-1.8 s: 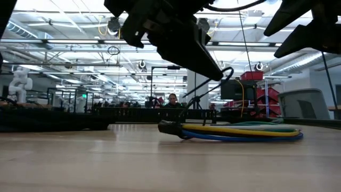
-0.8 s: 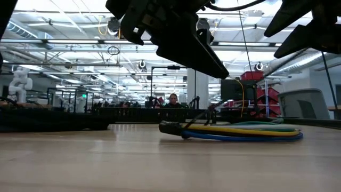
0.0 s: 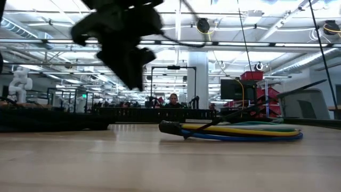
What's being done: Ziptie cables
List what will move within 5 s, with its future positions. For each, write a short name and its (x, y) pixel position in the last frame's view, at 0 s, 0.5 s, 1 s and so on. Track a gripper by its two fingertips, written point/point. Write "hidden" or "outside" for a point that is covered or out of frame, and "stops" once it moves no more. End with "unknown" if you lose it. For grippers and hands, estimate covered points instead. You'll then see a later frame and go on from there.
robot's left gripper: (140, 90)/(131, 89) (134, 84)/(126, 83) (121, 83)/(113, 82) (126, 66)/(125, 63) (116, 60)/(113, 54) (122, 50)/(120, 43) (156, 38)/(155, 31) (169, 85)/(163, 86) (185, 104)/(181, 110) (201, 125)/(199, 134) (197, 89)/(196, 93)
robot's right gripper: outside outside (293, 70)/(318, 102) outside outside outside (328, 30)/(330, 45) (335, 32)/(335, 48) (334, 32)/(335, 49) (335, 31)/(337, 48) (336, 30)/(337, 47)

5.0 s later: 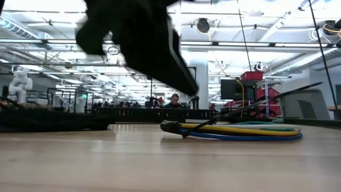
multicolored cable bundle: (234, 131) (234, 131) (234, 131) (234, 131) (235, 131) (235, 131) (235, 130) (238, 128) (242, 127) (245, 125) (250, 115)
black zip tie: (250, 106) (250, 106) (250, 106) (248, 107) (238, 115) (241, 118) (242, 119) (247, 111) (253, 103) (258, 95) (258, 69)
robot's left gripper: (197, 89)/(196, 93) (202, 102)/(198, 108) (210, 103)/(201, 109) (212, 116)/(203, 122) (213, 128)/(203, 135) (207, 132)/(207, 133) (207, 133)/(207, 133) (221, 117)/(221, 117) (223, 113)/(223, 113) (222, 113)/(222, 113) (226, 76)/(226, 76)
robot's right gripper: (336, 30)/(337, 47) (337, 27)/(339, 45) (338, 26)/(340, 44) (339, 24)/outside (339, 23)/outside (337, 17)/(339, 37) (325, 61)/(326, 75) (296, 73)/(285, 78) (285, 53)/(270, 63) (319, 26)/(313, 37) (330, 57)/(333, 71)

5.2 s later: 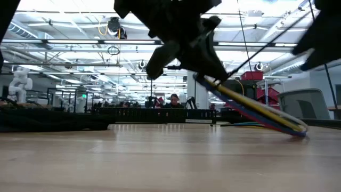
multicolored cable bundle: (254, 108) (256, 107) (258, 103) (259, 98) (259, 87) (259, 87) stops
black zip tie: (258, 52) (259, 50) (254, 47) (248, 39) (245, 20) (246, 20) (245, 20) (246, 20) (239, 22) (244, 22) (243, 23)
robot's left gripper: (225, 78)/(225, 78) (228, 75)/(228, 75) (228, 74)/(228, 74) (230, 46)/(230, 46) (231, 39)/(231, 39) (230, 40)/(230, 40) (229, 39)/(229, 39) (228, 40)/(228, 40) stops
robot's right gripper: (292, 56)/(300, 71) (248, 37)/(258, 55) (262, 52)/(271, 67) (272, 58)/(279, 75) (270, 50)/(274, 70) (245, 25)/(246, 50) (283, 24)/(280, 43) (264, 17)/(262, 34) (252, 6)/(251, 23) (253, 14)/(252, 32) (256, 5)/(252, 35)

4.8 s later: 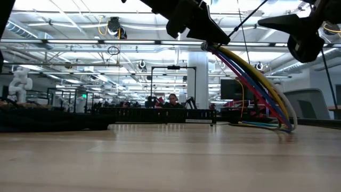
multicolored cable bundle: (256, 88) (256, 89) (256, 89) (256, 89) (257, 89) (260, 85) (262, 80) (264, 76) (263, 75) (265, 80) (264, 86)
black zip tie: (244, 22) (243, 24) (243, 24) (243, 24) (240, 26) (241, 23) (241, 20) (242, 17) (240, 17) (238, 22) (236, 29)
robot's left gripper: (227, 42)/(227, 42) (226, 43)/(226, 43) (226, 43)/(226, 43) (226, 43)/(226, 43) (222, 49)/(222, 49) (217, 54)/(217, 54) (216, 50)/(216, 50) (221, 39)/(221, 39) (219, 35)/(219, 35) (212, 55)/(212, 55) (212, 60)/(212, 60)
robot's right gripper: outside/(256, 25) (251, 16)/(251, 38) (251, 14)/(251, 23) (251, 14)/(251, 16) (251, 12)/(251, 12) (252, 9)/(252, 9) (253, 4)/(253, 4) (253, 3)/(253, 3) outside (253, 1)/(253, 1) outside/(253, 8)

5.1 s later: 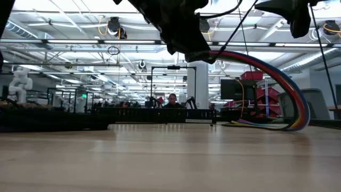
multicolored cable bundle: (263, 86) (258, 89) (253, 81) (242, 66) (237, 60) (235, 60) (232, 58) (214, 54) (198, 62) (189, 62) (199, 63)
black zip tie: (235, 30) (233, 31) (227, 22) (213, 7) (205, 5) (202, 5) (197, 3) hidden (167, 2) (172, 1) (181, 3)
black zip tie: (234, 124) (234, 124) (234, 124) (234, 124) (234, 124) (234, 124) (233, 124) (226, 124) (184, 125) (167, 127) (167, 127)
robot's left gripper: (213, 60)/(213, 60) (208, 65)/(208, 65) (208, 62)/(208, 62) (199, 16)/(199, 16) (203, 9)/(203, 9) (199, 12)/(199, 12) (196, 10)/(196, 10) outside (168, 0)/(168, 0) (173, 0)/(173, 0) (183, 2)/(183, 2)
robot's right gripper: outside/(253, 8) outside outside outside (239, 0)/(242, 21) (211, 3)/(217, 17) (225, 17)/(230, 27) outside/(196, 10) outside outside outside

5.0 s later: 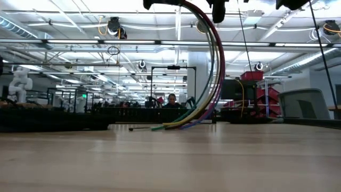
multicolored cable bundle: (199, 63) (191, 62) (192, 61) (193, 61) (196, 60) (196, 60) (191, 62) (191, 64) (191, 64) (188, 58) (194, 58)
black zip tie: (181, 3) (175, 1) hidden hidden hidden hidden (177, 1) (174, 2) (175, 3) hidden hidden
robot's left gripper: (183, 2)/(183, 2) outside outside outside outside outside (176, 4)/(176, 4) (171, 8)/(171, 8) (173, 9)/(173, 9) outside outside

